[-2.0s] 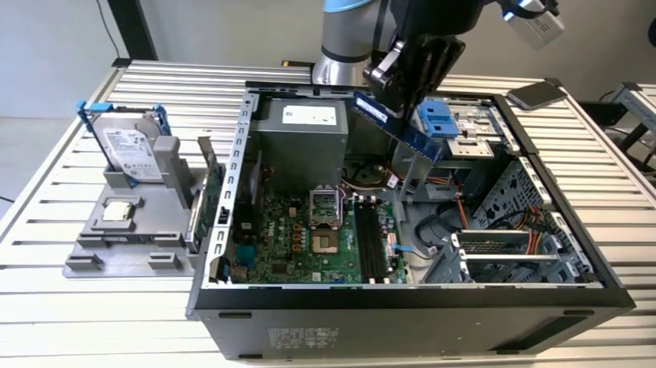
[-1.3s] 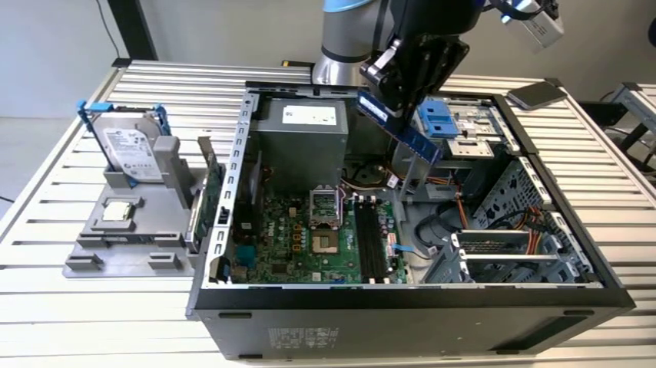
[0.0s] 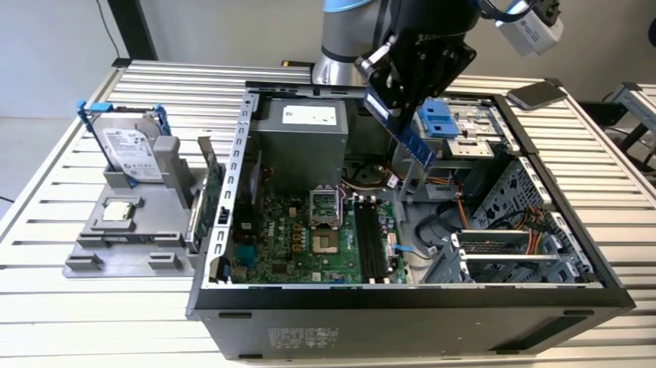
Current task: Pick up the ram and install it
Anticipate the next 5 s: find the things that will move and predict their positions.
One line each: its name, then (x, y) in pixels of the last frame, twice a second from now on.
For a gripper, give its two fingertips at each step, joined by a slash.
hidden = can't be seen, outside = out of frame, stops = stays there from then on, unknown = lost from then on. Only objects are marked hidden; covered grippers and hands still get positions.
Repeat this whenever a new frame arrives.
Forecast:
blue RAM stick: (398, 128) (398, 128) (398, 128) (398, 128) (398, 128) (399, 132) (400, 135) (400, 138) (400, 141) stops
gripper: (396, 128)/(396, 128) (396, 128)/(396, 128) (397, 128)/(397, 128) (397, 128)/(397, 128) (396, 129)/(396, 129) (399, 132)/(399, 132) (400, 137)/(400, 137) (401, 140)/(401, 140) (400, 142)/(400, 142) (401, 145)/(401, 145) (401, 147)/(401, 147)

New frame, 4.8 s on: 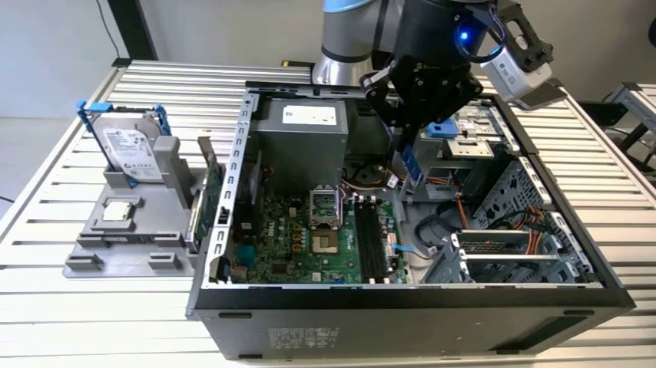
blue RAM stick: (400, 145) (400, 147) (400, 149) (400, 150) (400, 152) (400, 153) (400, 154) stops
gripper: (401, 146)/(401, 146) (401, 149)/(401, 149) (401, 151)/(401, 151) (401, 153)/(401, 153) (401, 154)/(401, 154) (401, 155)/(401, 155) stops

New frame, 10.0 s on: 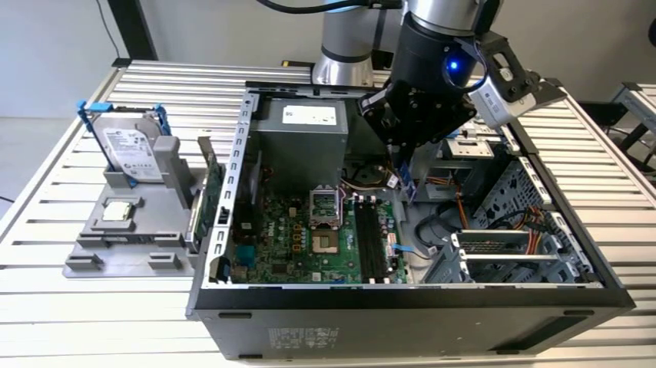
blue RAM stick: (399, 162) (399, 164) (398, 168) (397, 172) (396, 177) (395, 182) (393, 187) (392, 191) (392, 193) (391, 194) (390, 199)
gripper: (399, 163)/(399, 163) (398, 164)/(398, 164) (397, 168)/(397, 168) (395, 173)/(395, 173) (393, 177)/(393, 177) (392, 181)/(392, 181) (390, 186)/(390, 186) (389, 190)/(389, 190) (389, 191)/(389, 191) (388, 193)/(388, 193) (388, 196)/(388, 196)

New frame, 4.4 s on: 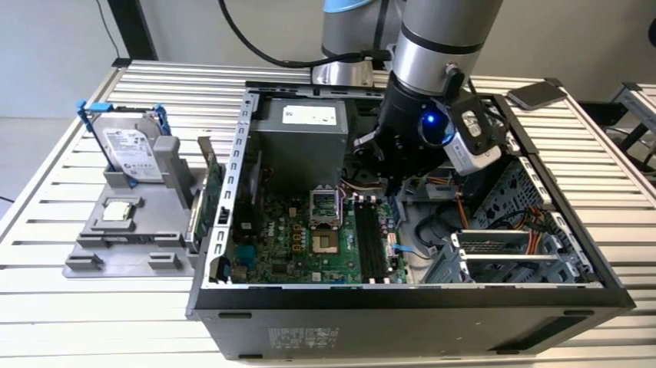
blue RAM stick: (392, 193) (391, 198) (389, 203) (388, 208) (387, 213) (387, 217) (386, 221) (386, 225) (385, 229) stops
gripper: (388, 192)/(388, 192) (388, 196)/(388, 196) (388, 200)/(388, 200) (388, 204)/(388, 204) (388, 211)/(388, 211) (388, 218)/(388, 218) (386, 220)/(386, 220) (385, 224)/(385, 224) (384, 228)/(384, 228) stops

